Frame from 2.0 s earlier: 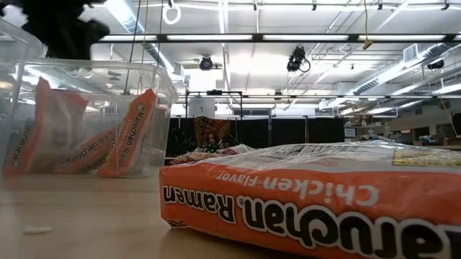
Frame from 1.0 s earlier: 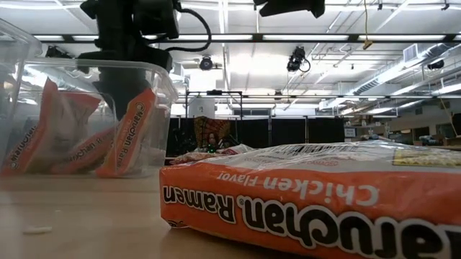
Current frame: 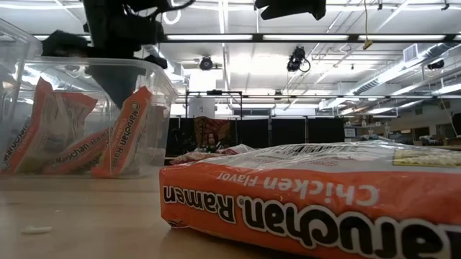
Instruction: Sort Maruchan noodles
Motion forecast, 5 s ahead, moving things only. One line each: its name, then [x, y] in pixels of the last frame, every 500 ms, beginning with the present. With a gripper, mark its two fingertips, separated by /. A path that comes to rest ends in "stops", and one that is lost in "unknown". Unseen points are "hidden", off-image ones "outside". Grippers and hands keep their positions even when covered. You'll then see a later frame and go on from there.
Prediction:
orange chicken ramen packet: [333, 201] [333, 201] [333, 201] [333, 201] [333, 201] [333, 201] [333, 201] [333, 201] [333, 201] [333, 201] [321, 201]
orange chicken ramen packet: [45, 129] [48, 128] [50, 128] [46, 128] [31, 131] [28, 132] stops
orange chicken ramen packet: [81, 149] [82, 149] [83, 150] [76, 142] [58, 122] [61, 127] [63, 131] [60, 132] stops
robot's left gripper: [128, 111]/[125, 111] [131, 122]/[110, 123] [134, 137]/[115, 138] [111, 133]/[110, 133] [47, 98]/[46, 98] [32, 113]/[26, 111] [63, 107]/[48, 105] [55, 99]/[39, 96] [105, 60]/[91, 57] outside outside
robot's right gripper: [258, 7]/[263, 18] [258, 6]/[263, 18] [259, 9]/[265, 20] [260, 9]/[265, 20] [260, 9]/[265, 20] [260, 6]/[266, 19] [260, 5]/[265, 18] [260, 6]/[265, 19] [262, 0]/[264, 14] [308, 56]/[288, 72] outside

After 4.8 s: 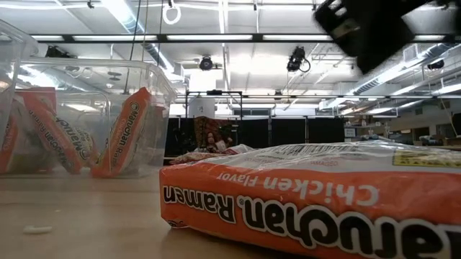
orange chicken ramen packet: [333, 201] [303, 200] [228, 184] [199, 108] [215, 60] [239, 58] [243, 56] [236, 52] [187, 38] [119, 42] [106, 83]
robot's left gripper: outside outside outside outside outside outside [253, 17]/[252, 7] [246, 14]/[246, 13] outside [131, 7]/[132, 6] [118, 56]/[120, 56]
robot's right gripper: outside/[376, 73] outside/[418, 150] [361, 198]/[320, 150] [248, 80]/[248, 80] [266, 27]/[266, 27] [261, 29]/[261, 29] [254, 22]/[254, 22] [251, 18]/[252, 20] outside outside outside

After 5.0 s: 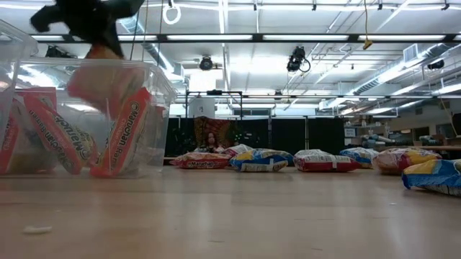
orange chicken ramen packet: [106, 83] [114, 112] [110, 130] [110, 129] [110, 128] [110, 127] [110, 127] [110, 127] [110, 127] [109, 135] [109, 135]
orange chicken ramen packet: [25, 132] [30, 132] [30, 132] [30, 132] [30, 132] [30, 132] [30, 132] [30, 132] [30, 133] [35, 133] [35, 133]
orange chicken ramen packet: [58, 133] [64, 132] [62, 133] [62, 133] [62, 133] [62, 133] [62, 133] [62, 133] [62, 133] [76, 129] [78, 131]
orange chicken ramen packet: [126, 133] [136, 135] stops
robot's left gripper: [118, 56]/[120, 56] [118, 85]/[120, 84] [116, 101]/[126, 99] [106, 71]/[117, 66] [41, 71]/[37, 66] [63, 90]/[45, 86] [73, 98]/[49, 94] [55, 107]/[28, 100] [69, 115]/[44, 111] [79, 99]/[78, 99] [103, 99]/[96, 99]
robot's right gripper: outside outside outside outside [231, 2]/[235, 19] [226, 12]/[231, 27] [232, 20]/[236, 34] [233, 25]/[237, 40] [230, 23]/[235, 38] stops

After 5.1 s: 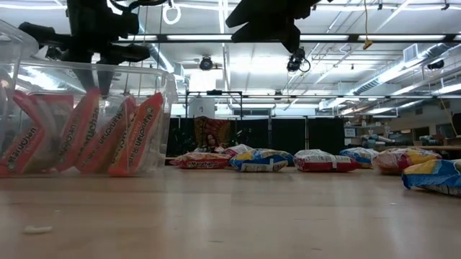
orange chicken ramen packet: [109, 135] [109, 135] [101, 133] [87, 131] stops
orange chicken ramen packet: [35, 133] [35, 133] [29, 133] [19, 132] stops
orange chicken ramen packet: [78, 131] [76, 131] [69, 130] [57, 129] stops
orange chicken ramen packet: [138, 135] [138, 135] [129, 133] [113, 131] stops
red ramen packet: [201, 160] [201, 160] [201, 160] [201, 160] [201, 160] [201, 160] [201, 160] [201, 160] [198, 154] [182, 114] [164, 66]
robot's left gripper: [103, 99]/[93, 99] [83, 53]/[67, 48] [93, 14]/[87, 7] outside [188, 35]/[189, 31] [227, 96]/[232, 96] [229, 138]/[236, 138] [222, 152]/[223, 155] [222, 160]/[220, 164] [219, 154]/[219, 155] [203, 65]/[203, 65]
robot's right gripper: [229, 26]/[234, 40] [219, 94]/[225, 94] [172, 108]/[180, 111] [178, 55]/[185, 63] [260, 58]/[264, 60] [284, 37]/[287, 41] [299, 34]/[302, 40] [299, 39]/[303, 45] [300, 50]/[303, 58] [301, 48]/[303, 56] [298, 49]/[299, 55]

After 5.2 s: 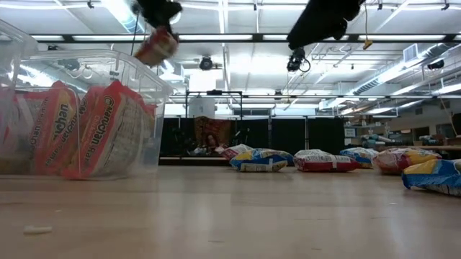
red ramen packet: [156, 47] hidden hidden hidden hidden hidden hidden hidden [242, 65] [231, 63] [171, 65]
robot's left gripper: [173, 39]/[173, 39] outside outside outside outside outside outside [231, 9]/outside [237, 46]/[241, 38] [239, 42]/[239, 41] [175, 40]/[175, 39]
robot's right gripper: [288, 41]/[290, 48] outside outside outside outside outside outside [250, 29]/[250, 29] [253, 38]/[253, 38] [249, 31]/[251, 34] [264, 1]/[266, 9]

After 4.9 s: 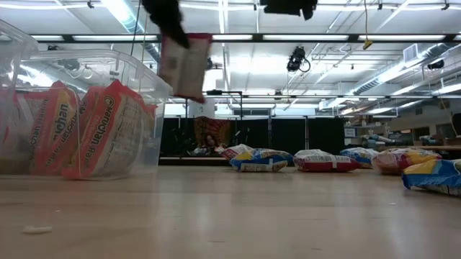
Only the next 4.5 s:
red ramen packet: [184, 66] [116, 63] [103, 91] [102, 113] hidden hidden hidden hidden hidden hidden
robot's left gripper: [189, 46]/[189, 46] [125, 47]/[124, 47] [107, 70]/[107, 70] [102, 101]/[102, 101] [91, 108]/[91, 108] [91, 103]/[89, 101] [110, 101]/[111, 100] [109, 108]/[110, 107] [106, 110]/[107, 109] [101, 133]/[101, 132]
robot's right gripper: [261, 3]/[264, 11] [266, 23]/[268, 30] [277, 55]/[278, 62] [277, 48]/[278, 57] [274, 49]/[276, 58] [273, 52]/[275, 60] [273, 52]/[275, 60] [275, 63]/[279, 69] [272, 68]/[275, 76] [274, 62]/[276, 72]

